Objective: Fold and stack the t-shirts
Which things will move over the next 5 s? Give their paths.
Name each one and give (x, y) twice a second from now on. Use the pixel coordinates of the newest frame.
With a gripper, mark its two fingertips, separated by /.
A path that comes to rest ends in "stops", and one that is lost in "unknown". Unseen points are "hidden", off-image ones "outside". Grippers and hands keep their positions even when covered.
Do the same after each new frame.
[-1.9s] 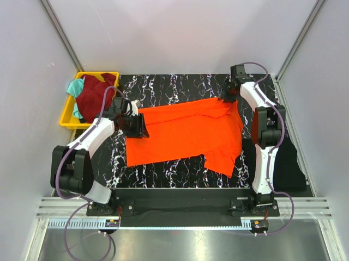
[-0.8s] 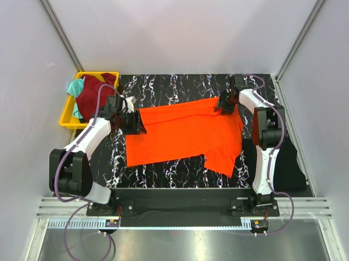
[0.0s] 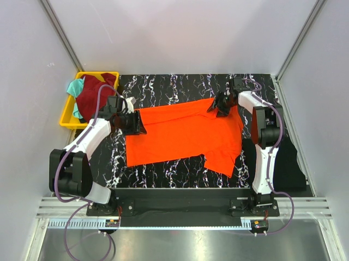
robot's right gripper: (208, 111)/(215, 115) (215, 109)/(216, 109) (212, 97)/(214, 104) (219, 100)/(223, 107) (215, 108)/(218, 110) (212, 107)/(215, 109) (211, 108)/(215, 110) (211, 108)/(213, 110) (211, 115)/(211, 115) (210, 121)/(210, 121) (207, 125)/(209, 129)

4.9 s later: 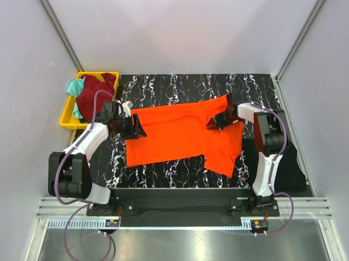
orange t-shirt: (189, 134) (189, 134) (189, 134) (189, 134) (189, 133) (189, 129) (187, 123) stops
robot's left gripper: (139, 137)/(146, 135) (139, 132)/(148, 130) (142, 123)/(150, 119) (142, 116)/(150, 111) (138, 117)/(145, 112) (137, 115)/(143, 109) (134, 110)/(142, 103) (137, 112)/(146, 107) (134, 146)/(143, 141) (124, 157)/(132, 150) (124, 160)/(131, 152)
robot's right gripper: (207, 126)/(208, 129) (216, 108)/(225, 115) (222, 101)/(234, 105) (223, 94)/(236, 97) (225, 98)/(234, 100) (231, 94)/(232, 94) (227, 87)/(233, 91) (236, 86)/(248, 93) (222, 136)/(233, 140) (224, 152)/(233, 159) (224, 159)/(232, 168)

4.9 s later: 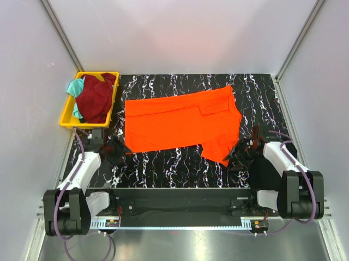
robot's left gripper: (124, 160)/(131, 152) (124, 158)/(129, 151) (125, 154)/(129, 149) stops
robot's right gripper: (224, 160)/(232, 168) (224, 161)/(231, 169) (223, 161)/(230, 170) (226, 164)/(227, 166) (234, 162)/(234, 162) (226, 148)/(226, 148) (217, 136)/(221, 138) (232, 141)/(240, 151) (230, 146)/(236, 155) (233, 153)/(233, 153) (237, 155)/(237, 156)

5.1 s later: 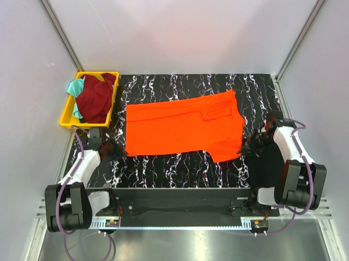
orange t-shirt: (188, 126) (186, 120) (186, 116) stops
robot's left gripper: (127, 154)/(127, 154) (125, 133)/(125, 133) (125, 123)/(125, 123) (126, 124)/(126, 124) (121, 124)/(127, 118) (135, 130)/(140, 127) (136, 134)/(139, 133) (133, 135)/(136, 133) (129, 140)/(133, 139) stops
robot's right gripper: (238, 153)/(238, 153) (235, 119)/(235, 119) (227, 102)/(227, 102) (226, 103)/(226, 103) (223, 96)/(228, 101) (238, 117)/(247, 121) (230, 126)/(242, 126) (233, 124)/(243, 123) (241, 121)/(242, 121) (241, 127)/(249, 127) (244, 127)/(244, 127)

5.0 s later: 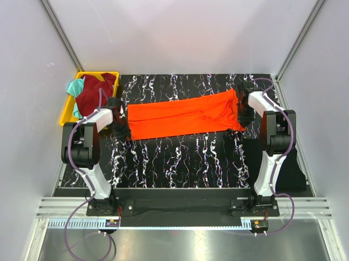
robot's left gripper: (127, 141)/(131, 139) (127, 141)/(131, 139) (127, 141)/(131, 139) (127, 141)/(131, 139) (129, 133)/(132, 132) (130, 136)/(133, 134) (130, 136)/(133, 135) (130, 136)/(133, 135) (130, 136)/(132, 135) (128, 137)/(134, 135) (136, 131)/(143, 128)
robot's right gripper: (244, 127)/(244, 127) (238, 125)/(244, 125) (238, 127)/(244, 127) (239, 127)/(247, 128) (241, 125)/(248, 126) (243, 127)/(248, 128) (240, 127)/(246, 127) (246, 127)/(246, 127) (251, 127)/(251, 127) (249, 117)/(256, 119) (225, 108)/(232, 116)

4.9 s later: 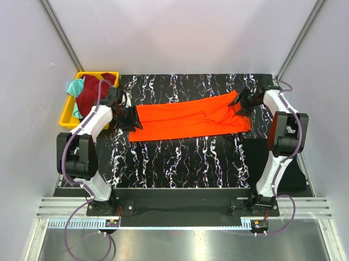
robot's right gripper: (228, 106)/(235, 113) (218, 111)/(224, 118) (220, 116)/(226, 123) (220, 114)/(225, 119) (221, 109)/(222, 111) (214, 104)/(214, 104) (209, 98)/(209, 98) (209, 102)/(209, 103) (241, 108)/(246, 113) (240, 126)/(248, 132) (248, 128)/(249, 129)

